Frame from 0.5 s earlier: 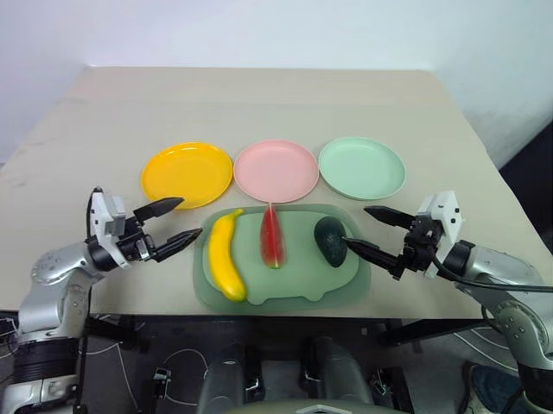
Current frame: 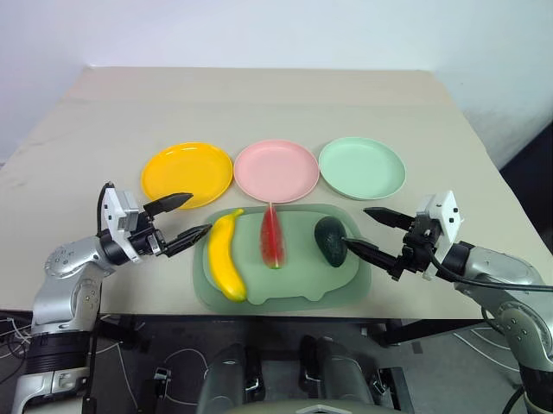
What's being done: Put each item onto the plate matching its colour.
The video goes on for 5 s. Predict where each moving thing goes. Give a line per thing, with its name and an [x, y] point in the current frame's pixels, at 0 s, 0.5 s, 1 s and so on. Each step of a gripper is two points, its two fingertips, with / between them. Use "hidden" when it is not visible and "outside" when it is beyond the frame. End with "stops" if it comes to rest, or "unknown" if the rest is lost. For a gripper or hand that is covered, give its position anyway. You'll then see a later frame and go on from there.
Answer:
dark green avocado: [331, 240] [331, 240] [331, 240] [332, 234] [355, 151] [356, 154] [356, 158] stops
red watermelon slice: [271, 238] [271, 238] [271, 238] [271, 238] [269, 238] [266, 238] [266, 238] [265, 238] [264, 238] [262, 239] [260, 241]
left gripper: [193, 195]/[212, 225] [203, 193]/[222, 223] [213, 191]/[232, 222] [212, 193]/[230, 224] [210, 192]/[231, 223] [209, 192]/[230, 222] [209, 191]/[229, 221] [208, 192]/[228, 223] [204, 192]/[223, 223] [199, 192]/[219, 223] [198, 189]/[219, 220]
right gripper: [363, 210]/[341, 238] [350, 217]/[329, 240] [337, 225]/[316, 242] [335, 217]/[317, 235] [353, 143]/[340, 150] [336, 156]/[320, 163] [313, 172]/[292, 181] [292, 189]/[266, 199] [281, 202]/[257, 220] [270, 215]/[247, 241] [264, 226]/[251, 250]

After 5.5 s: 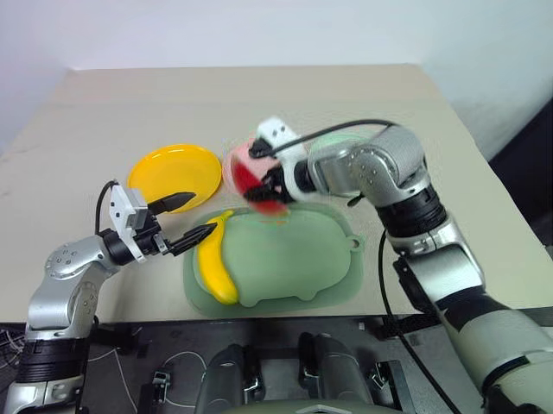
dark green avocado: hidden hidden [349, 160] [351, 160] [354, 162] [358, 164] [361, 164] stops
red watermelon slice: [257, 188] [269, 172] [272, 169] [275, 168] [278, 169] [283, 169] stops
yellow banana: [212, 258] [206, 260] [207, 260] [208, 260] [211, 259] [215, 258] [218, 257] [220, 258] [203, 240] [161, 165] [168, 173]
left gripper: [195, 194]/[217, 224] [189, 192]/[213, 222] [188, 193]/[211, 222] [187, 189]/[211, 219] [176, 205]/[202, 232] [176, 226]/[206, 245] [197, 226]/[227, 240] [211, 229]/[239, 239] [203, 215]/[224, 222] [160, 148]/[177, 147] [163, 170]/[183, 159]
right gripper: [262, 179]/[245, 196] [276, 164]/[260, 178] [278, 163]/[252, 183] [278, 162]/[254, 184] [307, 184]/[287, 212] [317, 188]/[300, 227] [317, 190]/[300, 229] [318, 192]/[300, 227] [320, 191]/[300, 226] [319, 187]/[298, 220] [318, 181]/[296, 213]

